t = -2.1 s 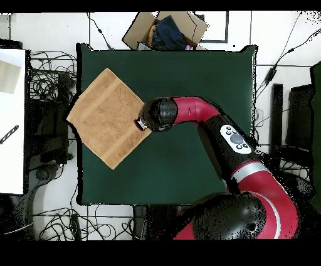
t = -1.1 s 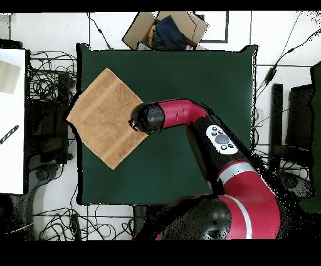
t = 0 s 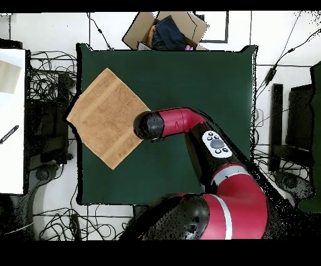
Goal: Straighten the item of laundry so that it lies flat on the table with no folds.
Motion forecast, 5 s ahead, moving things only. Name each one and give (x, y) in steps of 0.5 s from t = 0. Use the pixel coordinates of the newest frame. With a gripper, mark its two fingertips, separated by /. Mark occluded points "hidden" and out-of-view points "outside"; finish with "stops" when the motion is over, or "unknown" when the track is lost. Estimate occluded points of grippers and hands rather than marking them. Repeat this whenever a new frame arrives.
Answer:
gripper: (143, 131)/(150, 124) (143, 136)/(150, 130) (143, 136)/(150, 129) (143, 135)/(150, 129) (143, 135)/(150, 129) (144, 135)/(150, 129) (146, 135)/(152, 129) (150, 134)/(157, 129) (166, 136)/(173, 131) (171, 137)/(178, 133) (170, 136)/(178, 132)

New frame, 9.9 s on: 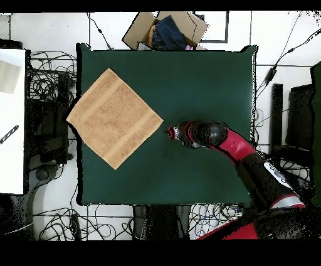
gripper: (166, 132)/(174, 130) (166, 131)/(173, 129) (165, 131)/(173, 129) (164, 131)/(171, 129) (164, 131)/(171, 129) (163, 131)/(171, 129) (161, 131)/(169, 128) (158, 130)/(166, 128) stops

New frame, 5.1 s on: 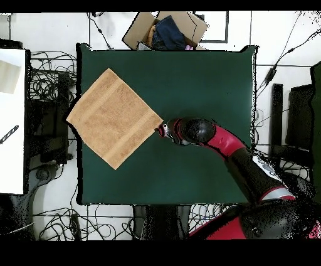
gripper: (157, 129)/(164, 127) (155, 128)/(162, 126) (154, 128)/(161, 126) (153, 128)/(161, 126) (150, 127)/(157, 124) (148, 126)/(156, 124) (148, 126)/(156, 124) (148, 126)/(156, 124) (150, 126)/(154, 125) (150, 126)/(150, 126) (150, 126)/(150, 126)

